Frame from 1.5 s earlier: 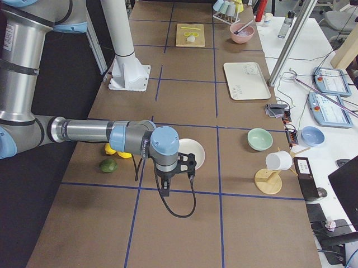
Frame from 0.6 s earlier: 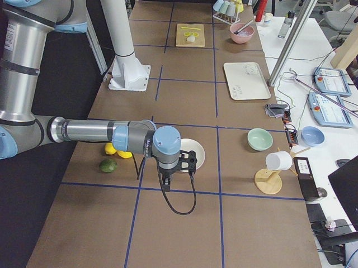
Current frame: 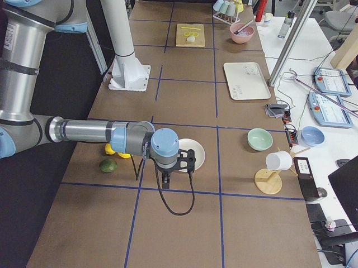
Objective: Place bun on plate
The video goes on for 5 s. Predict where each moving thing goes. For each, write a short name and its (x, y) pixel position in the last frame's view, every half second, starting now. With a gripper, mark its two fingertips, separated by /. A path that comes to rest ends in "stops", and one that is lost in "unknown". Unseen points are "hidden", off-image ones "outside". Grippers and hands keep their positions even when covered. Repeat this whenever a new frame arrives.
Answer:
round cream plate: (189, 155) (189, 155) (189, 155) (189, 155) (189, 155) (191, 148) (194, 136) (197, 122) (195, 84) (193, 79) (192, 78)
robot's right gripper: (168, 163)/(167, 183) (173, 163)/(171, 182) (180, 169)/(177, 186) (183, 163)/(180, 179) (185, 163)/(181, 178) (185, 164)/(182, 176) (185, 163)/(185, 164) (190, 134)/(190, 135) (192, 96)/(192, 97) (191, 85)/(191, 86) (189, 85)/(189, 86)

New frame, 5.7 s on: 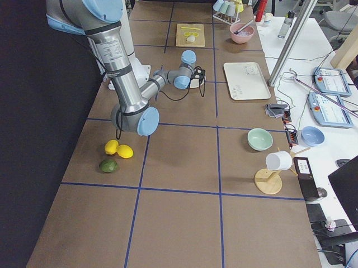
small white bun: (191, 39) (191, 39) (191, 39) (191, 39) (191, 39) (191, 39) (191, 39) (191, 39) (188, 46) (186, 53) hidden
robot's left gripper: outside outside (195, 6)/(193, 10) (192, 26)/(188, 31) (191, 34)/(188, 40) (191, 36)/(188, 42) (191, 38)/(188, 42) (190, 40)/(189, 41) (191, 40)/(190, 41) (186, 54)/(185, 54) (184, 71)/(184, 72)
robot's right gripper: (189, 83)/(188, 87) (195, 75)/(191, 86) (192, 93)/(188, 105) (185, 113)/(184, 128) (184, 116)/(183, 131) (184, 115)/(183, 131) (184, 115)/(183, 131) (184, 115)/(183, 131) (184, 116)/(183, 131) stops

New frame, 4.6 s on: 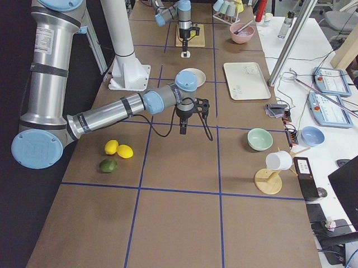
small white bun: (185, 54) hidden hidden hidden hidden hidden hidden hidden hidden (189, 77) (189, 77)
robot's left gripper: (185, 57)/(184, 57) (184, 74)/(184, 75) (187, 78)/(187, 79) (188, 79)/(188, 80) (188, 78)/(188, 81) (188, 74)/(188, 82) (188, 74)/(188, 81) (192, 63)/(191, 70) (196, 38)/(193, 44) (203, 14)/(199, 19) (206, 3)/(201, 7)
robot's right gripper: (184, 117)/(183, 133) (184, 118)/(183, 134) (184, 118)/(182, 134) (184, 118)/(182, 134) (184, 118)/(182, 133) (184, 118)/(183, 134) (184, 118)/(183, 134) (184, 119)/(183, 135) (184, 126)/(183, 142) (178, 142)/(179, 160) (170, 149)/(171, 168)

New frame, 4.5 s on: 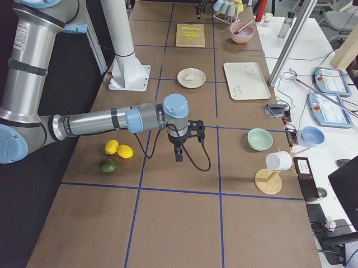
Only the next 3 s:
robot's left gripper: (203, 15)/(198, 20) (206, 4)/(202, 7) outside outside outside outside outside
robot's right gripper: (179, 141)/(180, 158) (170, 149)/(171, 168) (171, 151)/(171, 169) (175, 150)/(176, 168) (174, 151)/(175, 169) (172, 153)/(173, 171) (169, 155)/(170, 173)

